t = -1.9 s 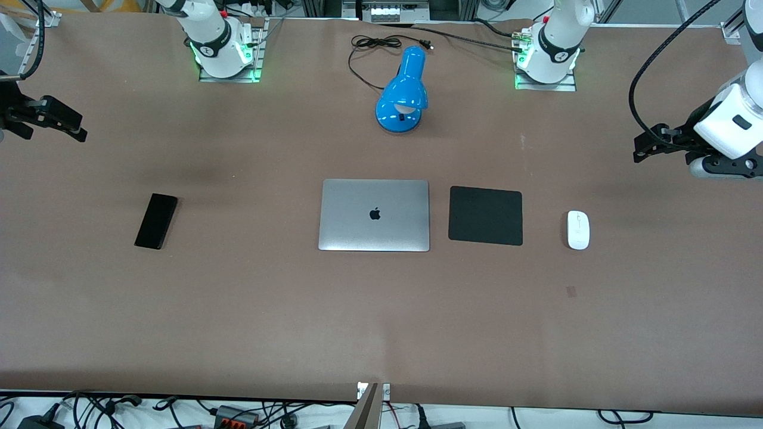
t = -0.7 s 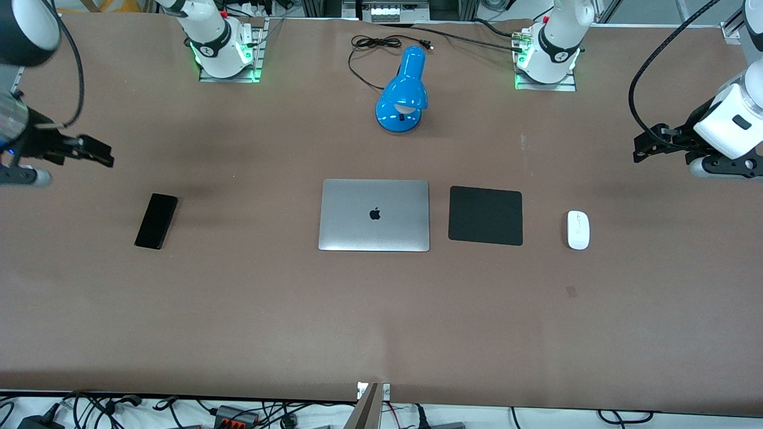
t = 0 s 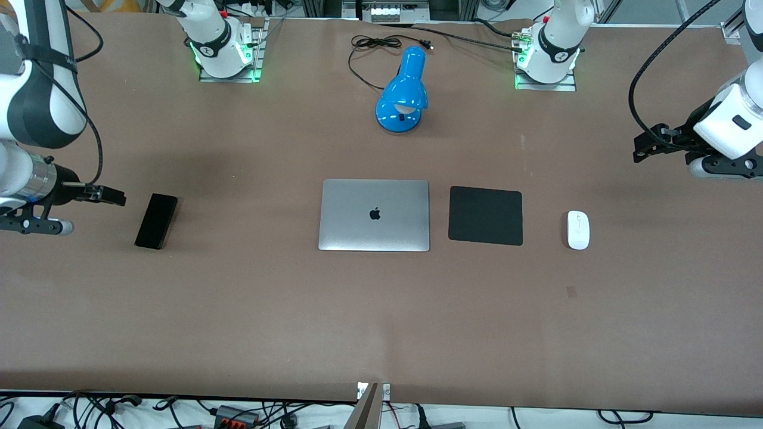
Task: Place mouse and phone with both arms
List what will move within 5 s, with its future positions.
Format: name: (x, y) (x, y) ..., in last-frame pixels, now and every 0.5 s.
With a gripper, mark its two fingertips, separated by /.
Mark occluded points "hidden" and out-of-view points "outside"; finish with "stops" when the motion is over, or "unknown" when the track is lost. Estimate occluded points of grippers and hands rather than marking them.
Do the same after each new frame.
black phone: (156, 220) (156, 220) (156, 220) (156, 220) (156, 220) (156, 220) (156, 220) (156, 220) (157, 222) (168, 226) (234, 223)
white computer mouse: (578, 230) (578, 230) (578, 230) (578, 230) (578, 230) (580, 231) (580, 231) (574, 231) (534, 223) (499, 217) (488, 217)
robot's left gripper: (637, 158)/(684, 160) (638, 161)/(685, 163) (617, 178)/(657, 179) (579, 216)/(613, 219) (566, 229)/(597, 232) (570, 230)/(596, 233) (569, 230)/(592, 233) (568, 232)/(589, 235) (524, 223)/(545, 225) (487, 216)/(507, 218) (477, 217)/(498, 217)
robot's right gripper: (83, 196)/(122, 201) (90, 208)/(128, 212) (107, 212)/(141, 217) (125, 217)/(156, 222) (130, 218)/(159, 226) (135, 220)/(164, 227) (139, 221)/(168, 227) (142, 222)/(168, 228) (143, 223)/(167, 228) (152, 229)/(177, 231) (220, 227)/(246, 227)

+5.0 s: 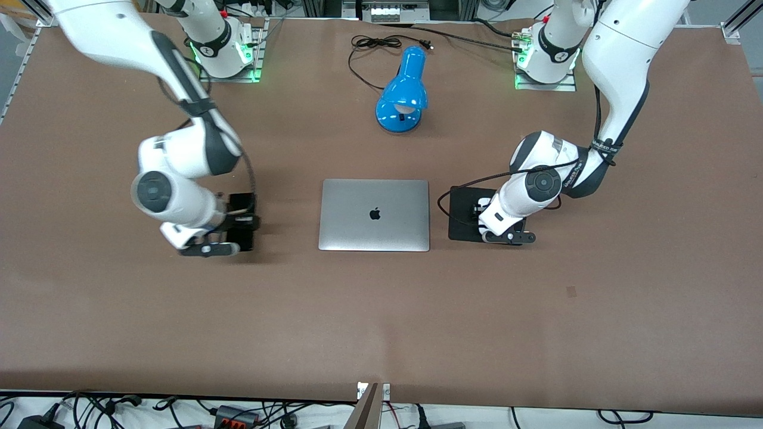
black phone: (241, 223) (280, 220) (287, 222) stops
robot's left gripper: (476, 217)/(499, 217) (479, 216)/(509, 216) (539, 218)/(576, 218) (632, 187)/(677, 192) (646, 161)/(696, 165) (648, 157)/(697, 160) stops
robot's right gripper: (227, 226)/(253, 226) (266, 224)/(291, 224) (274, 225)/(298, 225) (258, 232)/(290, 233) (197, 237)/(237, 240) (106, 228)/(150, 230) (24, 201)/(76, 202) (37, 168)/(87, 169) (47, 142)/(96, 143) stops

